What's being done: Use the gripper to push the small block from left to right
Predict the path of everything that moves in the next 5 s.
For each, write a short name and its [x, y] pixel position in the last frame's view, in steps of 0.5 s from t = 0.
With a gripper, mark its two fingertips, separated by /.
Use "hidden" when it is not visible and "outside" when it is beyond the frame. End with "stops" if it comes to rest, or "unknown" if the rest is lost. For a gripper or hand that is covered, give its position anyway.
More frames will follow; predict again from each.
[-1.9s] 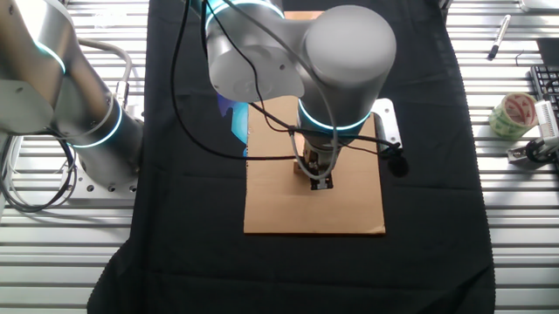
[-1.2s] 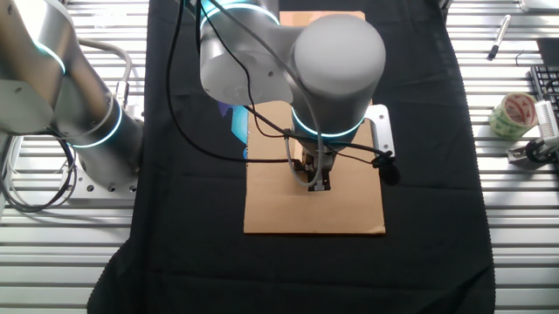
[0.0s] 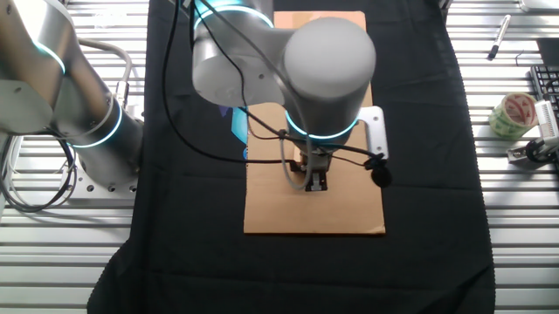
gripper: [313, 176]/[313, 176] [311, 176]/[311, 176] [311, 176]/[311, 176] [312, 175]/[312, 175] [313, 172]/[313, 172] [313, 172]/[313, 172] [312, 170]/[312, 170] [312, 168]/[312, 168] [313, 165]/[313, 165] stops

